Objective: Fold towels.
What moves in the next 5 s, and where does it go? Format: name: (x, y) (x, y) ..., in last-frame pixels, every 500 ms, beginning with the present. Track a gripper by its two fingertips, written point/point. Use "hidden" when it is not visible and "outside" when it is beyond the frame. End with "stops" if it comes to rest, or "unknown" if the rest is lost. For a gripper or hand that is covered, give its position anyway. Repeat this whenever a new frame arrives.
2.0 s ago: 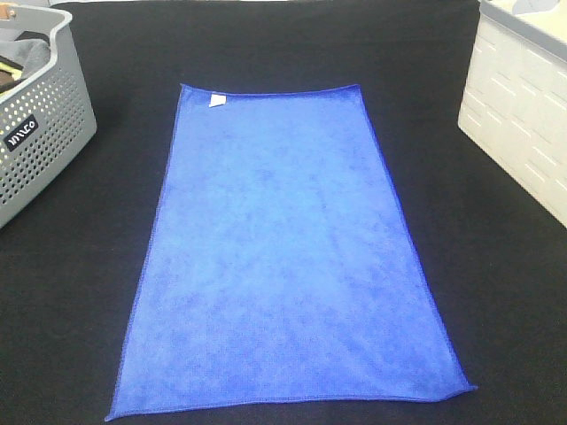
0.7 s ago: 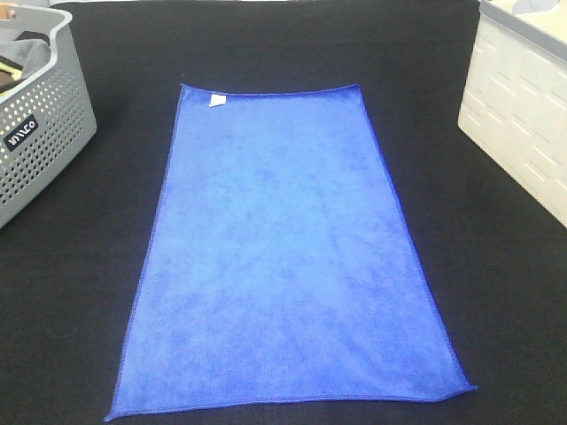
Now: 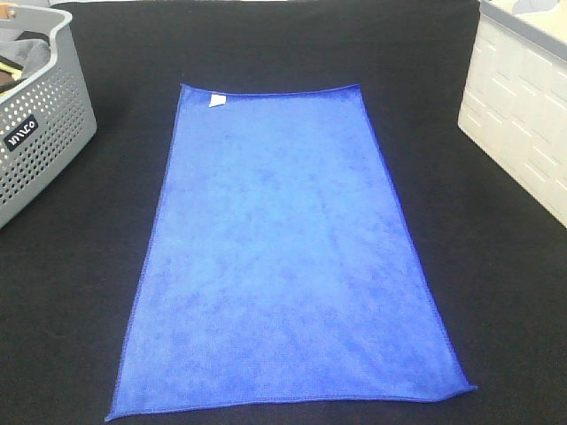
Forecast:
left gripper: outside outside outside outside outside outside outside (89, 291)/(27, 321) (132, 316)/(70, 343) (156, 335)/(97, 360) (175, 332)/(126, 356)
right gripper: outside outside outside outside outside outside outside (514, 284)/(565, 305) (468, 298)/(526, 319) (445, 314)/(501, 335) (419, 317)/(466, 339)

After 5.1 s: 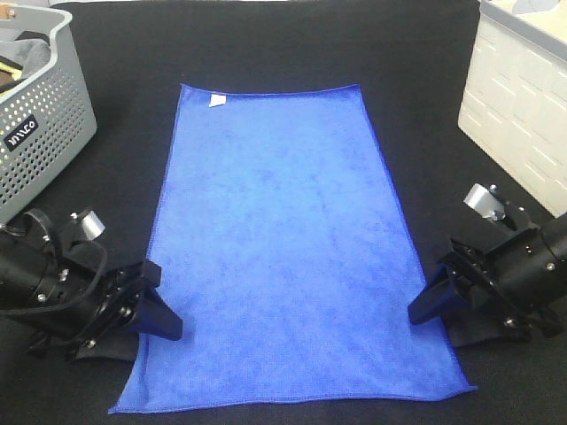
blue towel: (283, 263) (280, 264) (277, 266) (267, 294) (268, 257) (272, 202) (271, 181) (271, 169) stops
left gripper: (181, 329)/(136, 353) (162, 338)/(137, 353) (144, 346)/(137, 352) (103, 406)/(97, 415) (123, 310)/(118, 319) (168, 196)/(163, 203) (188, 132)/(184, 138) (197, 108)/(185, 114) (205, 101)/(172, 109) (205, 121)/(162, 131) (190, 164)/(148, 174)
right gripper: (410, 316)/(453, 339) (414, 328)/(438, 343) (417, 340)/(423, 347) (439, 408)/(444, 417) (419, 298)/(423, 306) (396, 183)/(401, 188) (378, 128)/(383, 132) (368, 108)/(379, 113) (360, 112)/(390, 120) (360, 123)/(403, 133) (371, 147)/(415, 156)

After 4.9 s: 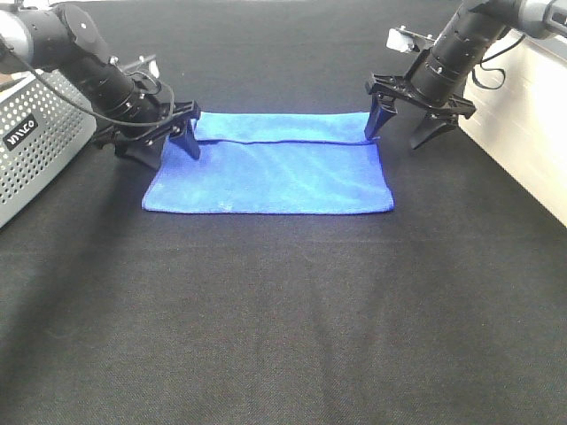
blue towel: (270, 165) (270, 165) (270, 165) (272, 165) (270, 176) (267, 206) (268, 192) (268, 173) stops
left gripper: (198, 158)/(157, 167) (169, 180)/(124, 192) (180, 188)/(136, 198) (173, 198)/(165, 199) (164, 217)/(159, 217) (137, 250)/(131, 249) (146, 211)/(139, 210) (161, 166)/(148, 164) (180, 164)/(147, 160) (186, 168)/(129, 175) (191, 167)/(153, 174)
right gripper: (368, 138)/(413, 147) (379, 170)/(420, 180) (368, 183)/(407, 195) (370, 195)/(379, 195) (378, 197)/(384, 196) (398, 236)/(404, 235) (391, 203)/(397, 203) (376, 167)/(387, 168) (366, 160)/(393, 169) (359, 144)/(410, 158) (360, 145)/(412, 158)

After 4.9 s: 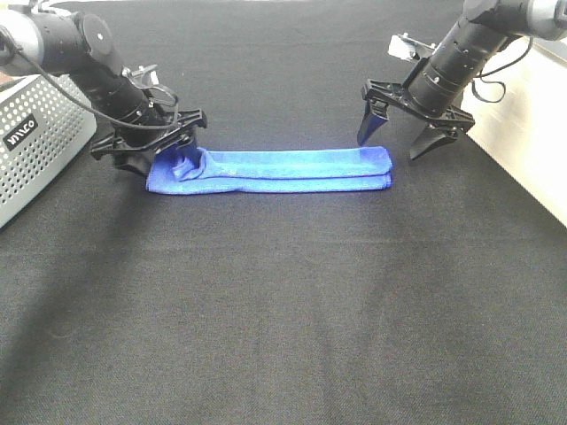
blue towel: (268, 171) (268, 171) (269, 164) (270, 157) (274, 162) (276, 166) stops
left gripper: (195, 166)/(147, 175) (179, 168)/(169, 169) (218, 144)/(210, 144) (260, 118)/(253, 119) (313, 103)/(280, 120) (283, 64)/(241, 87) (211, 40)/(171, 63) (213, 47)/(172, 70) (212, 52)/(171, 75) (199, 65)/(154, 81) outside
right gripper: (360, 144)/(411, 158) (361, 145)/(413, 158) (363, 133)/(417, 147) (367, 120)/(421, 135) (368, 115)/(423, 130) (325, 80)/(378, 108) (220, 78)/(253, 127) (251, 112)/(284, 153) (295, 135)/(333, 163) (340, 90)/(390, 110) (378, 19)/(440, 40)

